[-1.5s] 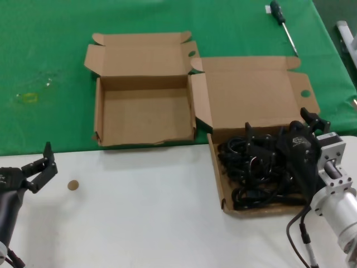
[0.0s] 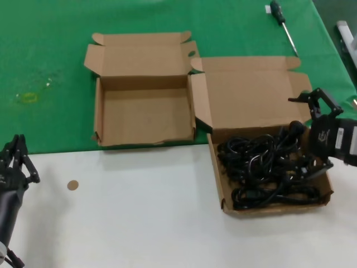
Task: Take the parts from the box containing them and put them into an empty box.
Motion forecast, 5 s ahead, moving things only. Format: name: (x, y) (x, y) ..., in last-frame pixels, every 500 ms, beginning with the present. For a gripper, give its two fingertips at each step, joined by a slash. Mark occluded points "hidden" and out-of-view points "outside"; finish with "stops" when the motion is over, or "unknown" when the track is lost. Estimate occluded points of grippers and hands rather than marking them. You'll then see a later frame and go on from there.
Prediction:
black bundled power cord: (272, 152) (271, 152) (271, 152) (270, 151) (269, 148) (267, 144) (248, 126) (191, 109) (150, 105) (133, 101) (137, 95)
robot's right gripper: (281, 160)/(292, 102) (283, 175)/(274, 118) (285, 175)/(273, 127) (278, 166)/(269, 132) (273, 159)/(269, 142) (274, 152)/(272, 144) (266, 126)/(265, 118) (201, 113)/(200, 105) (159, 110)/(158, 103) (145, 108)/(144, 101) (149, 102)/(149, 94)

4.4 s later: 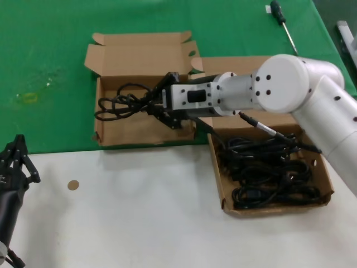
robot's left gripper: (19, 139)/(24, 138) (19, 139)/(24, 138) (19, 139)/(24, 138) (19, 139)/(24, 138) (19, 139)/(24, 138) (13, 140)/(29, 139) (4, 142)/(37, 140) outside/(46, 143) outside/(50, 145) stops
robot's right gripper: (146, 109)/(145, 101) (149, 104)/(148, 97) (148, 98)/(147, 90) (152, 100)/(151, 80) (155, 106)/(154, 69) (150, 116)/(160, 65) (155, 118)/(180, 69) (175, 117)/(213, 78) (208, 119)/(255, 92) (247, 126)/(299, 111) (250, 126)/(303, 113)

